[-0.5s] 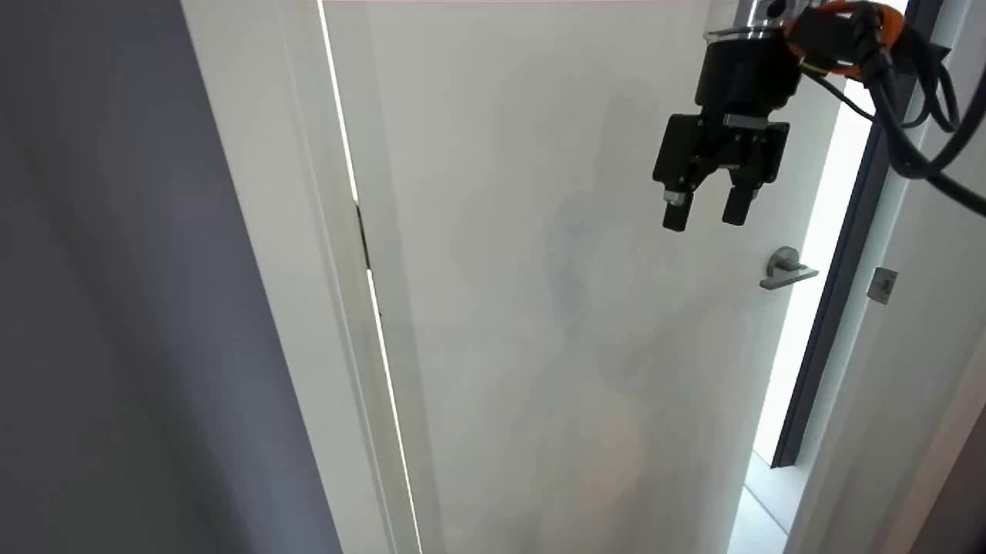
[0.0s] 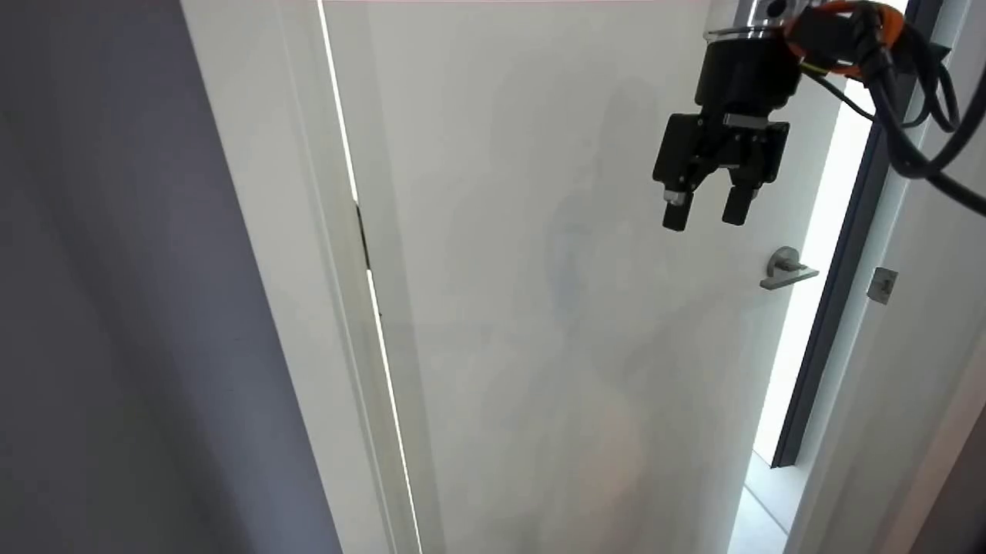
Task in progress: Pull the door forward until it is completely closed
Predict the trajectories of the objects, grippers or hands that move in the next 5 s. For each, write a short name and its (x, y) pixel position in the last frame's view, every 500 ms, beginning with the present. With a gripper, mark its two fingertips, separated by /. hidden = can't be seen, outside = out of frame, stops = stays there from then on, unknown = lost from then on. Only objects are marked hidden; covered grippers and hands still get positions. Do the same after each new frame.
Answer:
gripper: (731, 222)/(675, 228) (743, 231)/(684, 237) (795, 266)/(731, 266) (851, 292)/(781, 283) (855, 293)/(784, 284) (847, 298)/(777, 279) (831, 297)/(771, 271) (815, 301)/(763, 271) (809, 301)/(763, 267) (805, 308)/(760, 275) (808, 321)/(762, 288)

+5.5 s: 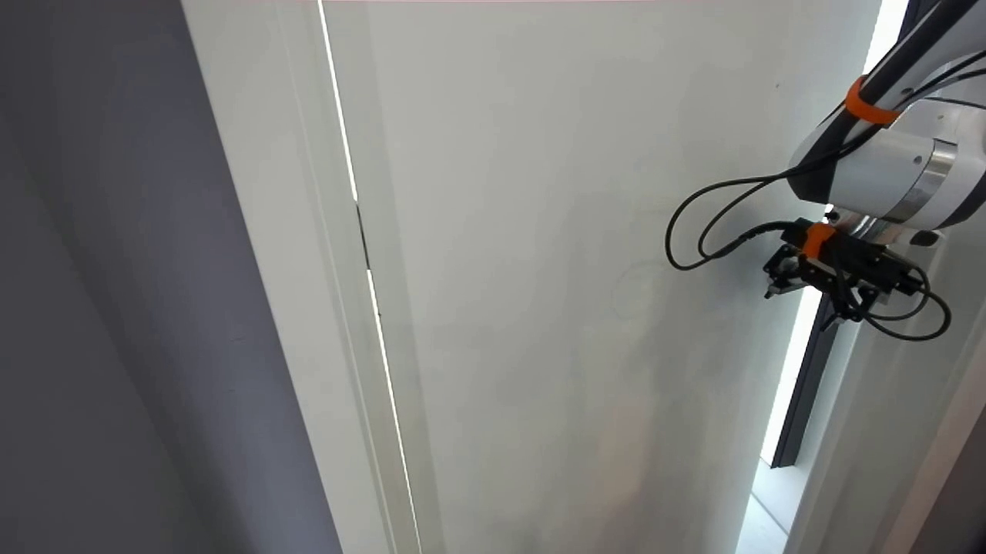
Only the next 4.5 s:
white door with metal handle: (593, 266) (608, 270) (629, 274) stops
gripper: (821, 328)/(770, 298) (851, 339)/(792, 311) (898, 346)/(829, 318) (905, 340)/(836, 311) (898, 331)/(827, 302) (885, 319)/(815, 292) (895, 281)/(827, 257) (938, 262)/(869, 241) (967, 249)/(901, 231) outside/(929, 222)

